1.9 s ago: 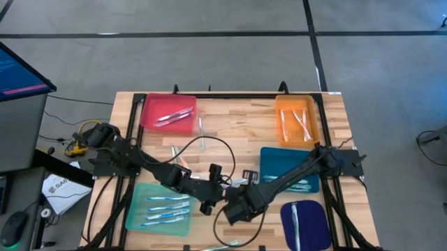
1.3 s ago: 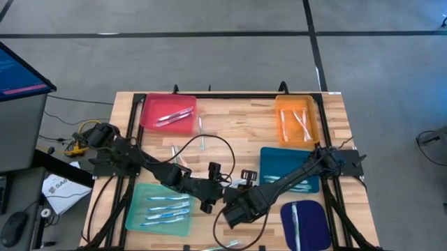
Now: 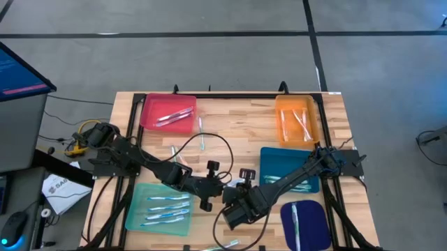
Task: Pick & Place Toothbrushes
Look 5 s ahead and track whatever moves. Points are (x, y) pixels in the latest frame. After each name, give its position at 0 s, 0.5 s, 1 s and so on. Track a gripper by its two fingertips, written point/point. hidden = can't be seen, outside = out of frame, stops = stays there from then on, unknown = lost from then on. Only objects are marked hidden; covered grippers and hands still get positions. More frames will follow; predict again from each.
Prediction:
pink wrapped toothbrush: (225, 185) (215, 164) (205, 142) (189, 121) (178, 115) stops
robot's left gripper: (226, 186)/(226, 187) (223, 182)/(223, 183) (199, 155)/(199, 156) (177, 119)/(177, 119) (171, 120)/(171, 121) (168, 121)/(170, 123) (157, 119)/(161, 122) (168, 123)/(171, 126) (170, 155)/(172, 157) (166, 167)/(168, 169) (163, 165)/(169, 169)
robot's right gripper: (236, 188)/(236, 188) (232, 193)/(233, 184) (225, 193)/(226, 179) (217, 217)/(214, 202) (240, 195)/(238, 179) (242, 195)/(240, 179) (243, 198)/(240, 181) (243, 198)/(240, 181) (243, 199)/(240, 183) (246, 205)/(243, 189) (251, 213)/(246, 196)

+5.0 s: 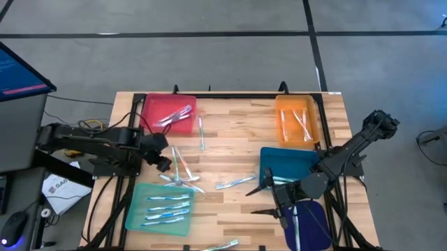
green wrapped toothbrush: (175, 164) (175, 164) (175, 164) (171, 163) (174, 155) (179, 145) (185, 138) (198, 138) (204, 138) (206, 127) (210, 113)
orange wrapped toothbrush: (184, 162) (184, 162) (184, 162) (196, 161) stops
robot's left gripper: (163, 165)/(169, 169) (167, 163)/(175, 167) (167, 163)/(175, 168) (171, 163)/(172, 164) (174, 161)/(175, 161) (177, 149)/(177, 149) (184, 139)/(184, 139) (198, 140)/(198, 141) (204, 146)/(204, 147) (205, 128)/(205, 128) (214, 118)/(214, 118)
robot's right gripper: (251, 213)/(246, 196) (251, 213)/(246, 196) (250, 212)/(246, 195) (250, 211)/(246, 194) (243, 198)/(241, 183) (236, 178)/(234, 164) (239, 146)/(239, 135) (242, 141)/(242, 130) (235, 150)/(235, 138) (235, 149)/(235, 138) (237, 131)/(238, 121)

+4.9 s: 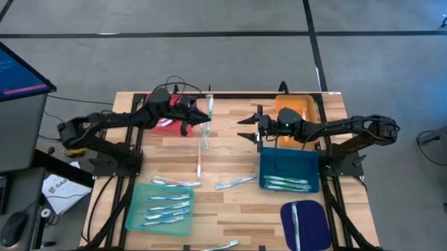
green wrapped toothbrush: (209, 114) (214, 105) (217, 119) (220, 124) (223, 129) (225, 133) (225, 134) (225, 134) (227, 134) (238, 134) (266, 146)
robot's left gripper: (211, 119)/(211, 120) (216, 110)/(216, 110) (220, 123)/(220, 123) (226, 134)/(225, 135) (226, 136)/(226, 136) (226, 136)/(226, 136) (226, 136)/(226, 137) (226, 135)/(226, 136) (226, 134)/(226, 135) (224, 128)/(223, 137) (217, 130)/(216, 141)
robot's right gripper: (237, 134)/(237, 124) (240, 119)/(241, 109) (243, 126)/(242, 115) (231, 128)/(232, 117) (228, 134)/(229, 122) (215, 136)/(218, 125) (217, 138)/(219, 125) (217, 134)/(218, 127) (220, 131)/(220, 131) (226, 130)/(226, 130) (257, 142)/(258, 142)

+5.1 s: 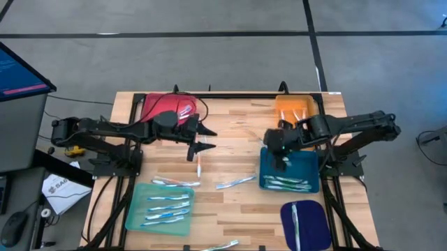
green wrapped toothbrush: (275, 153) (285, 159) (292, 162) stops
robot's left gripper: (217, 135)/(216, 146) (217, 149)/(214, 159) (217, 144)/(216, 155) (217, 142)/(216, 153) (217, 143)/(216, 153) (217, 144)/(216, 153) (216, 145)/(216, 153) (214, 142)/(215, 150) (210, 131)/(212, 139) (209, 138)/(208, 147) (192, 147)/(189, 157)
robot's right gripper: (267, 150)/(268, 150) (279, 167)/(279, 166) (286, 161)/(286, 161) (289, 162)/(289, 161) (290, 162)/(290, 158) (277, 152)/(279, 140) (258, 152)/(261, 138) (237, 149)/(242, 135) (227, 144)/(228, 130) (216, 141)/(217, 128) (207, 121)/(215, 115)

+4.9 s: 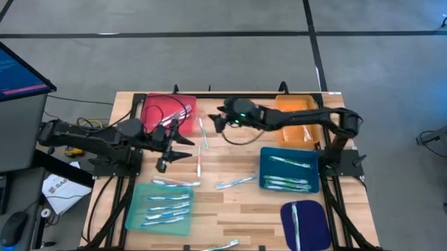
green wrapped toothbrush: (203, 133) (203, 133) (203, 133) (203, 133) (203, 133) (204, 134) (205, 134) (207, 135) (210, 136) (217, 136) (237, 151)
robot's left gripper: (195, 145)/(193, 155) (190, 150)/(186, 160) (190, 150)/(186, 160) (190, 150)/(186, 160) (190, 150)/(186, 160) (188, 155)/(184, 165) (184, 163)/(179, 173) (181, 169)/(175, 179) stops
robot's right gripper: (208, 117)/(216, 110) (201, 132)/(209, 126) (199, 133)/(208, 127) (199, 131)/(208, 125) (198, 131)/(208, 125) (196, 135)/(205, 129) (197, 135)/(206, 129) (202, 137)/(211, 132) (216, 136)/(217, 135) (223, 139)/(223, 139) (235, 152)/(235, 152)

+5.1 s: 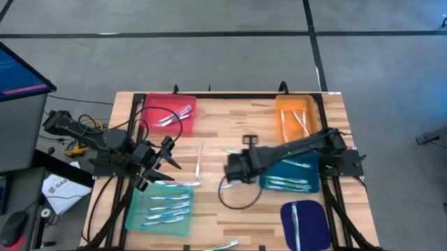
green wrapped toothbrush: (241, 155) (277, 167) (287, 171) (287, 167) (287, 167) (287, 167) (286, 167) (286, 167) hidden hidden hidden
robot's right gripper: (245, 155)/(245, 155) (281, 169)/(281, 169) (294, 175)/(294, 175) (294, 169)/(294, 169) (293, 170)/(293, 169) (290, 169)/(294, 160) (281, 159)/(287, 147) (255, 173)/(258, 157) stops

